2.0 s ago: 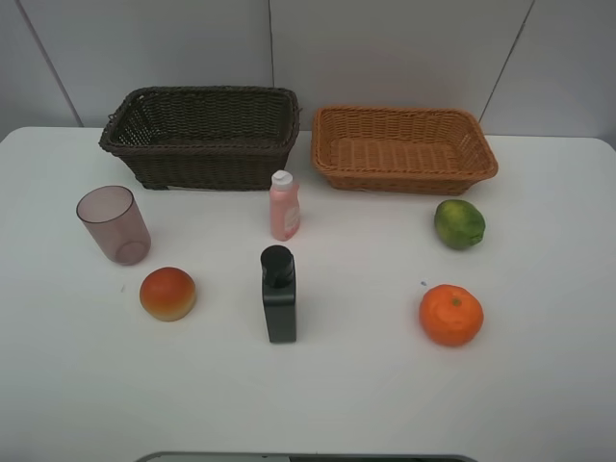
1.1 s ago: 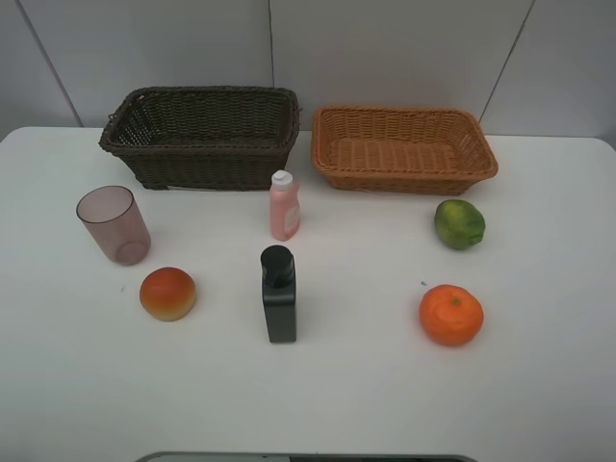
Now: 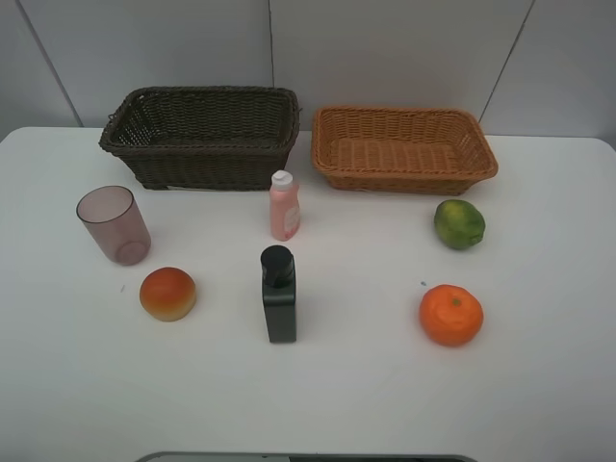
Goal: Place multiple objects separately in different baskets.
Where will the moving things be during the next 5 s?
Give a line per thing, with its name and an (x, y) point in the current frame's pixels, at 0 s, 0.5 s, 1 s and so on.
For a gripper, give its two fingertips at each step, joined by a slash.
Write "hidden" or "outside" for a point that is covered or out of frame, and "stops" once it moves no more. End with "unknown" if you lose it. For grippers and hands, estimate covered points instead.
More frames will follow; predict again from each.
robot gripper: outside outside outside (505, 188)/(586, 184) (475, 202)/(548, 196) (444, 216)/(509, 208) (433, 228)/(492, 219) (433, 235)/(486, 225) (436, 240)/(484, 229) stops

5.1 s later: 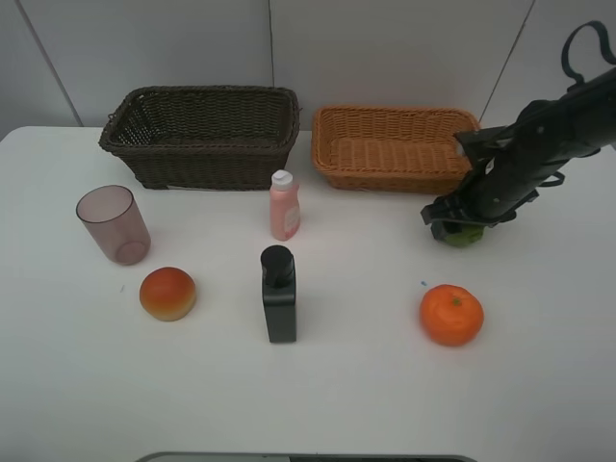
green fruit: (460, 222) (465, 218) (491, 200) (509, 180) (503, 129) (473, 110) (450, 118) (431, 130) (418, 140) (425, 141) (434, 138)
robot gripper: (437, 239)/(483, 228) (441, 235)/(488, 224) (460, 218)/(513, 207) (473, 198)/(531, 187) (466, 146)/(524, 137) (442, 125)/(492, 118) (422, 132)/(471, 124) (406, 144)/(456, 135) (394, 148)/(446, 138) (398, 146)/(457, 134) (402, 216)/(469, 198)

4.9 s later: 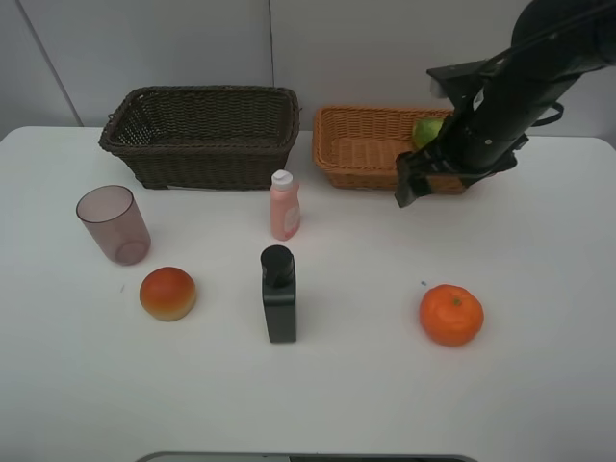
orange: (450, 315) (450, 315) (450, 315) (450, 315) (451, 315) (452, 315) (453, 315) (454, 315) (455, 286) (455, 251) (436, 209)
robot gripper: (401, 206)/(467, 189) (407, 268)/(481, 247) (419, 302)/(496, 288) (419, 317)/(495, 305) (413, 328)/(488, 317) (414, 330)/(486, 319) (417, 330)/(485, 319) (419, 330)/(483, 319) (419, 302)/(484, 289) (417, 268)/(486, 253) (401, 224)/(464, 211)

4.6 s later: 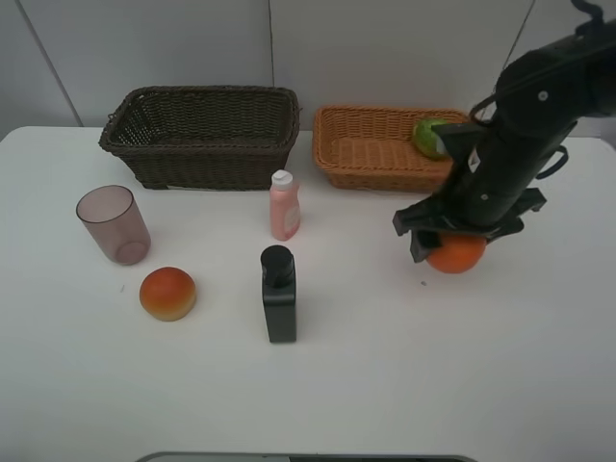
orange: (455, 244) (431, 201) (407, 158) (386, 126) (376, 137) (372, 138) (372, 132) (372, 127) (372, 127) (372, 127) hidden
robot gripper: (417, 261)/(486, 245) (397, 215)/(459, 203) (378, 169)/(431, 160) (360, 134)/(408, 128) (351, 144)/(402, 138) (350, 154)/(405, 145) (353, 163)/(414, 152) (359, 172)/(425, 159) (401, 191)/(474, 179) (362, 191)/(435, 182) (282, 168)/(355, 167)

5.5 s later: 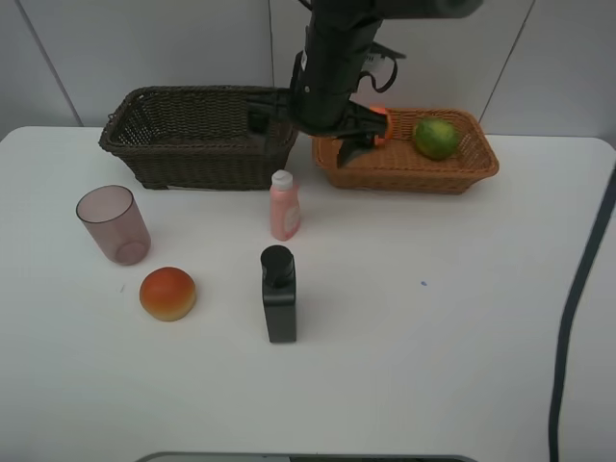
small pink bottle: (284, 206) (284, 206) (284, 206) (283, 207) (284, 202) (286, 189) (281, 158) (270, 94) (248, 76) (248, 109) (247, 128)
robot gripper: (264, 159)/(341, 167) (242, 187)/(319, 191) (245, 205)/(319, 209) (270, 211)/(298, 213) (271, 207)/(298, 208) (273, 194)/(301, 192) (268, 163)/(297, 156) (257, 97)/(286, 90) (235, 79)/(263, 73) (237, 115)/(261, 108) (235, 130)/(269, 121)

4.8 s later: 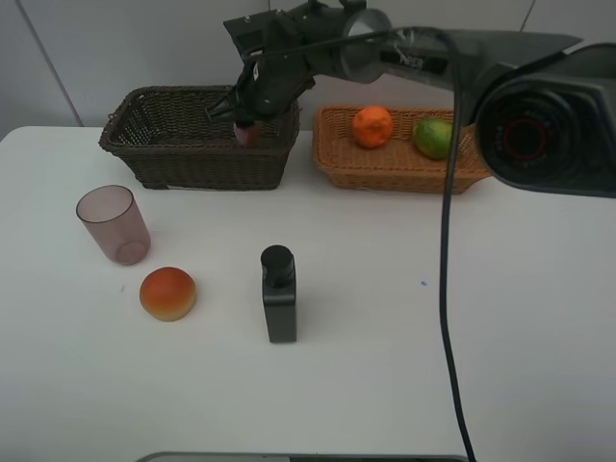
small pink bottle: (248, 125) (243, 133) (240, 143) (239, 147) (239, 147) (239, 147) (239, 147) (239, 147) (239, 147) hidden hidden
robot gripper: (239, 129)/(263, 122) (227, 131)/(281, 117) (231, 105)/(289, 89) (249, 119)/(313, 100) (276, 159)/(349, 138) (286, 197)/(366, 176) (264, 234)/(348, 215) (242, 271)/(330, 254) (236, 295)/(319, 279) (240, 300)/(312, 288) (258, 298)/(297, 291)

